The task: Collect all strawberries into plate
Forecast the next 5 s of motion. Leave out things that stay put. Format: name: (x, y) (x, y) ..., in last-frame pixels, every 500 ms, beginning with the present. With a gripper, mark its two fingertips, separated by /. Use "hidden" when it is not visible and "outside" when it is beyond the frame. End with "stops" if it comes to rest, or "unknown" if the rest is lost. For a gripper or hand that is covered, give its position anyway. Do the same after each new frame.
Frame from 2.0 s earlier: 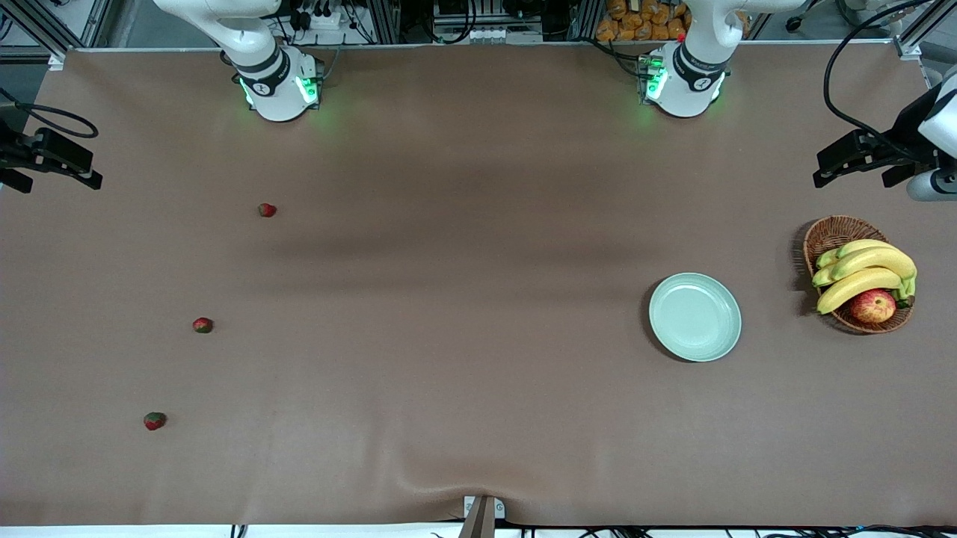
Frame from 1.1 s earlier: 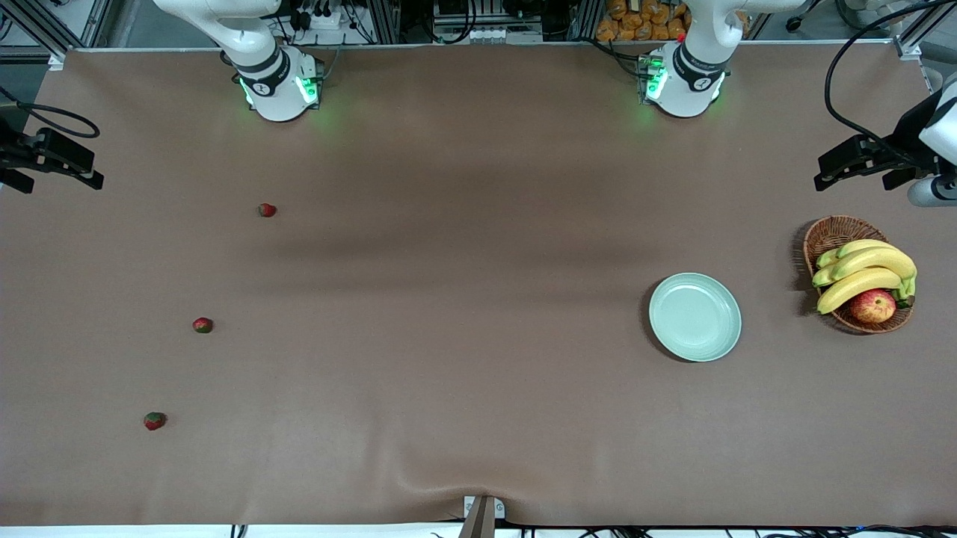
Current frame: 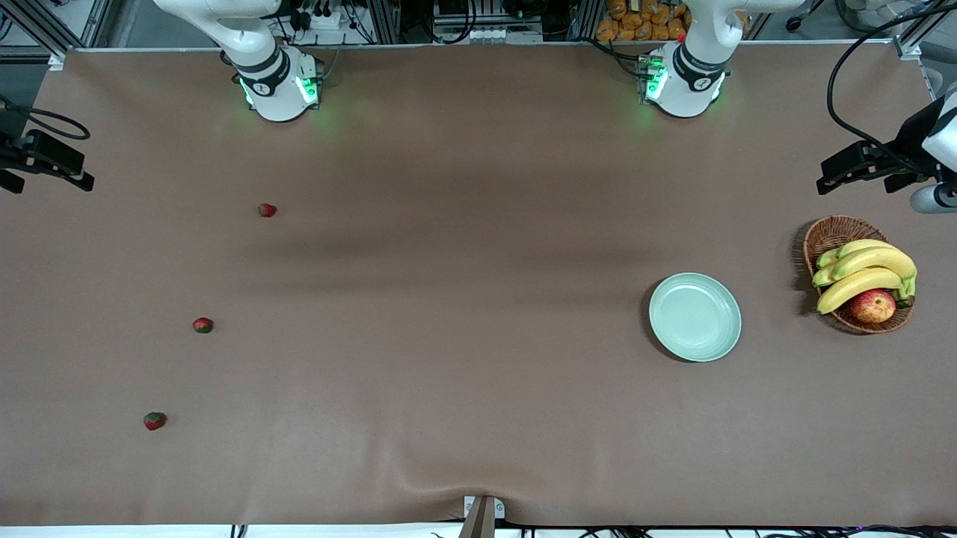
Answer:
robot's left gripper: (821, 190)/(883, 187) (822, 190)/(884, 188) (819, 194)/(881, 191) (813, 202)/(873, 200) (808, 214)/(868, 211) (811, 219)/(871, 216) (812, 217)/(872, 214) stops
robot's right gripper: (28, 189)/(92, 186) (58, 226)/(115, 227) (138, 237)/(185, 235) (195, 225)/(234, 223) (240, 209)/(274, 208) (239, 205)/(272, 205) (244, 205)/(277, 206) (248, 206)/(280, 207) (256, 205)/(277, 206) (258, 212)/(270, 212) (239, 247)/(253, 246)

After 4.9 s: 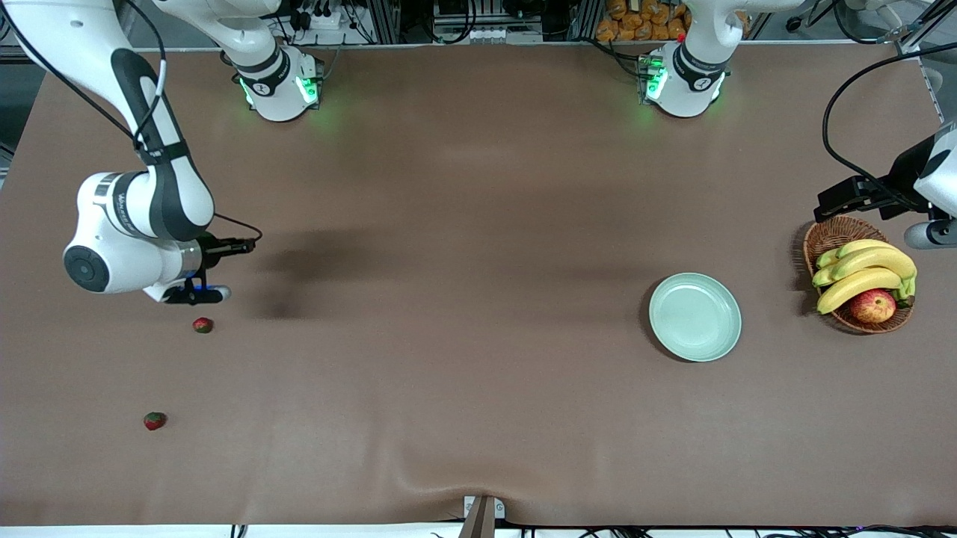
red strawberry: hidden (277, 276) (311, 284) hidden hidden hidden hidden (547, 284) hidden (550, 284) (550, 284)
robot's left gripper: (819, 218)/(879, 214) (817, 221)/(876, 217) (823, 223)/(882, 218) (833, 217)/(894, 212) (832, 216)/(893, 211) (828, 216)/(888, 211) (818, 224)/(877, 220) (816, 226)/(875, 222) (811, 235)/(869, 231) (792, 253)/(849, 250) (750, 278)/(804, 275)
robot's right gripper: (239, 241)/(252, 241) (263, 274)/(278, 270) (303, 286)/(319, 279) (348, 289)/(363, 281) (402, 297)/(416, 287) (460, 297)/(472, 287) (512, 288)/(523, 279) (537, 286)/(547, 277) (537, 289)/(556, 272) (502, 310)/(536, 285) (426, 329)/(465, 309)

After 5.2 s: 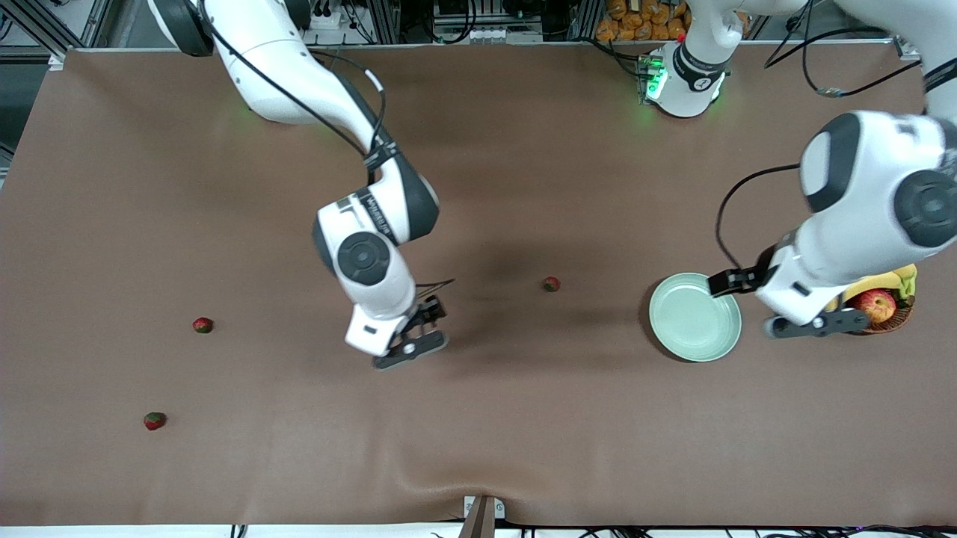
robot's left gripper: (716, 292)/(768, 286) (658, 315)/(705, 306) (586, 304)/(628, 291) (544, 297)/(582, 283) (544, 290)/(574, 279) (544, 285)/(567, 277) (549, 287)/(562, 282) (603, 321)/(616, 314) (662, 336)/(674, 330) (673, 339)/(686, 333) (678, 337)/(698, 328)
robot's right gripper: (388, 340)/(430, 324) (280, 363)/(326, 357) (199, 361)/(244, 358) (181, 350)/(223, 345) (166, 340)/(208, 334) (178, 333)/(217, 327) (180, 330)/(219, 324) (189, 328)/(211, 324) (195, 330)/(208, 326) (238, 353)/(251, 346) (294, 359)/(306, 350)

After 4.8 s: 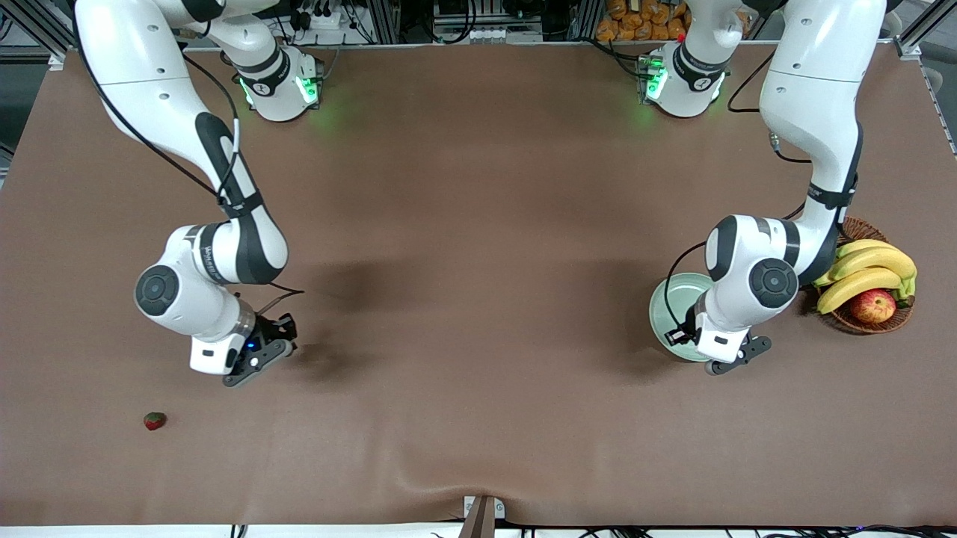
robot's left gripper: (674, 339)/(686, 333) (683, 333)/(717, 317) (680, 318)/(719, 302) (659, 308)/(701, 294) (638, 306)/(678, 291) (589, 316)/(627, 297) (538, 317)/(572, 298) (523, 307)/(550, 293) (525, 306)/(545, 295) (537, 309)/(547, 303) (622, 331)/(634, 326)
robot's right gripper: (280, 354)/(292, 346) (340, 357)/(351, 346) (435, 333)/(445, 322) (515, 304)/(526, 296) (516, 311)/(541, 293) (470, 334)/(508, 314) (372, 367)/(416, 355) (244, 397)/(290, 391) (129, 403)/(175, 403) (119, 412)/(161, 416) (118, 421)/(160, 426)

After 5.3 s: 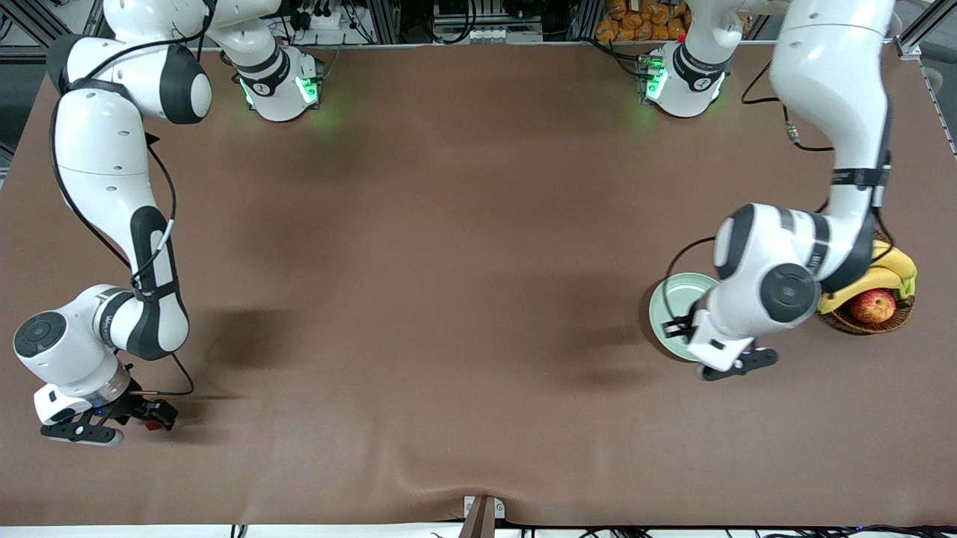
red strawberry with green top: (154, 421) (155, 421) (156, 421) (178, 414) (245, 393) (326, 371) hidden hidden hidden (529, 288) (531, 288)
robot's left gripper: (677, 330)/(690, 326) (722, 320)/(735, 319) (714, 316)/(731, 314) (720, 324)/(764, 319) (697, 316)/(744, 308) (675, 313)/(721, 301) (683, 299)/(731, 285) (687, 292)/(735, 278) (684, 292)/(732, 278) (678, 292)/(725, 279) (627, 293)/(670, 279)
robot's right gripper: (125, 421)/(167, 426) (131, 421)/(168, 425) (145, 423)/(159, 425) (170, 421)/(184, 422) (235, 400)/(249, 397) (347, 369)/(361, 362) (447, 324)/(458, 315) (515, 299)/(524, 288) (526, 296)/(536, 283) (494, 325)/(522, 295) (358, 364)/(398, 341)

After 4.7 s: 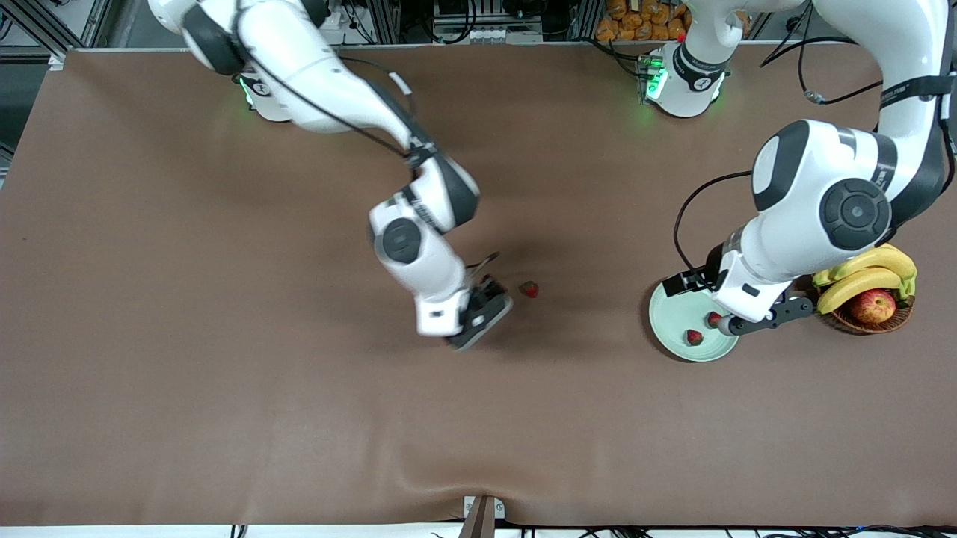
red strawberry with green top: (529, 288) (531, 288) (532, 288) hidden hidden hidden hidden hidden hidden hidden (719, 308)
robot's left gripper: (671, 291)/(717, 277) (601, 294)/(643, 280) (553, 294)/(589, 277) (520, 292)/(548, 275) (524, 291)/(545, 278) (526, 295)/(540, 286) (536, 303)/(545, 297) (620, 319)/(631, 313) (703, 320)/(716, 316) (700, 326)/(739, 314) (766, 312)/(814, 297)
robot's right gripper: (464, 337)/(495, 309) (303, 370)/(347, 350) (158, 343)/(210, 332) (77, 272)/(135, 268) (44, 225)/(104, 228) (47, 196)/(106, 203) (46, 181)/(107, 182) (36, 179)/(98, 180) stops

